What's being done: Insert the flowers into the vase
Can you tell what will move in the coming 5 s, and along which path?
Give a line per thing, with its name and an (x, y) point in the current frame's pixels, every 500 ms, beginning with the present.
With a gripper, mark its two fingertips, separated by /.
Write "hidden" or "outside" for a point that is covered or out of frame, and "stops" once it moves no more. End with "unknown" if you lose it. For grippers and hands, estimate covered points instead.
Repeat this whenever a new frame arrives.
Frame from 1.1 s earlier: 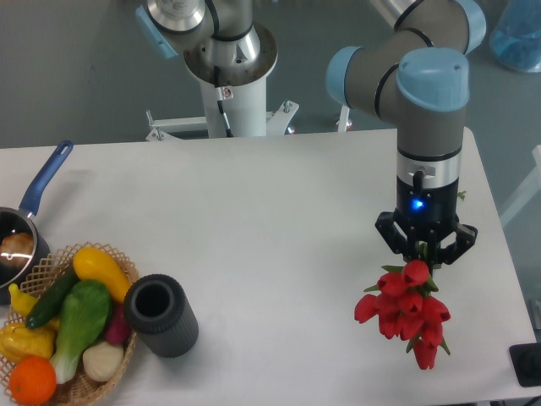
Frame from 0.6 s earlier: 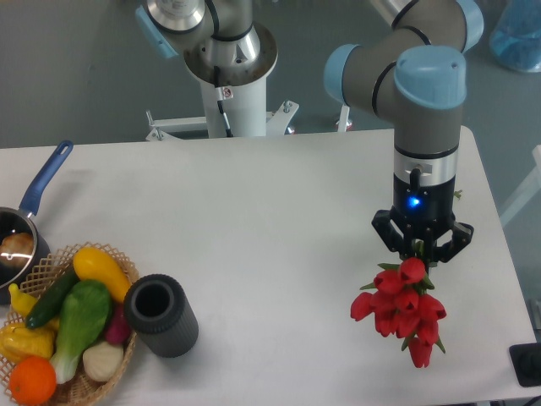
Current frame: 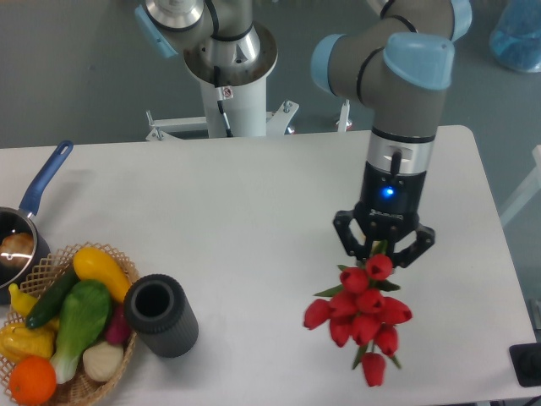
red tulip bouquet: (361, 306) (278, 299) (188, 262) (116, 237) (73, 245) (62, 257) (65, 270) (77, 286) (88, 291) (99, 296) (134, 303)
gripper: (374, 284)/(373, 284) (308, 287)/(306, 286) (212, 267)/(210, 264) (142, 241)/(137, 234) (93, 269)/(88, 260) (83, 273)/(77, 262) (86, 282)/(80, 271) (98, 297)/(92, 285) (113, 300)/(107, 287) (122, 307)/(114, 290) (155, 321)/(131, 271)

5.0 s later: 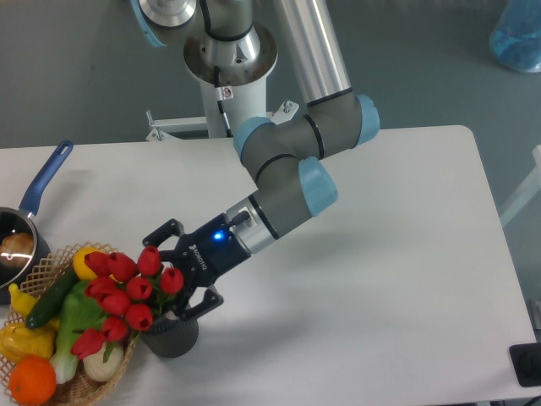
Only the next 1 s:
gripper: (155, 321)/(131, 271) (198, 319)/(169, 273) (264, 306)/(231, 268)

